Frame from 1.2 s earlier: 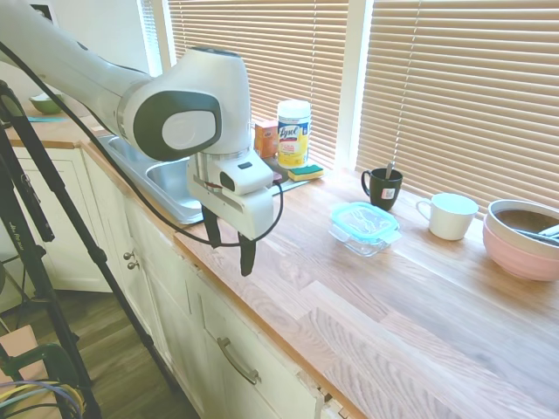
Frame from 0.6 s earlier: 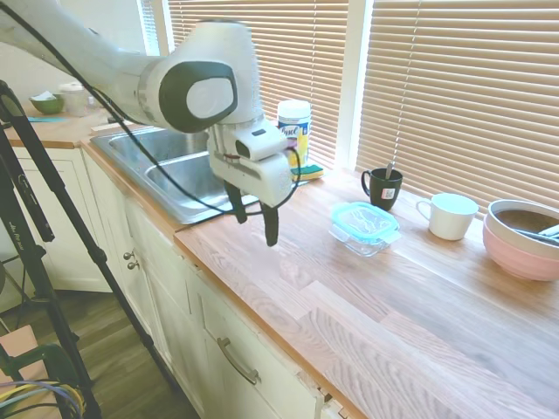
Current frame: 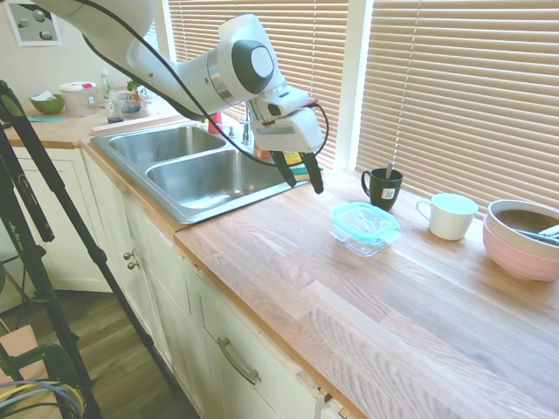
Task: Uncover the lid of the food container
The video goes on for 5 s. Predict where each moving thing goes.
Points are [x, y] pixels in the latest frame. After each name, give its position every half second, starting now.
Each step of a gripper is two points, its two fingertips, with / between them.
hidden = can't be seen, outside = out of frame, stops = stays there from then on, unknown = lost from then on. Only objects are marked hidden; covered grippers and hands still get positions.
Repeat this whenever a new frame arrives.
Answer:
clear lid with teal rim: [364, 222] [364, 222] [364, 222] [364, 222] [364, 222] [364, 222] [365, 221] [367, 221] [371, 220] [377, 219] [391, 211]
glass food container: [363, 232] [363, 232] [363, 232] [363, 232] [363, 232] [363, 232] [364, 232] [367, 233] [369, 235] [371, 237] [374, 237]
gripper: [316, 189]/[294, 184] [326, 192]/[306, 199] [344, 194]/[327, 208] [353, 192]/[339, 211] [355, 193]/[342, 214] [347, 193]/[337, 213] [344, 201]/[339, 211] [342, 206]/[341, 208] [342, 206]/[342, 206] [355, 198]/[355, 198] [377, 183]/[377, 183]

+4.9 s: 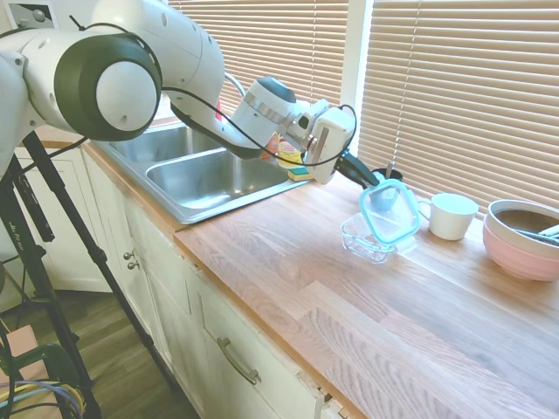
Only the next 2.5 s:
clear lid with teal rim: [390, 211] [402, 211] [404, 191] [367, 168] [322, 170] [313, 189]
gripper: [373, 184]/[373, 184] [397, 177]/[397, 177] [409, 151]/[409, 151] [366, 122]/[366, 122] [308, 136]/[308, 136] [307, 162]/[307, 162]

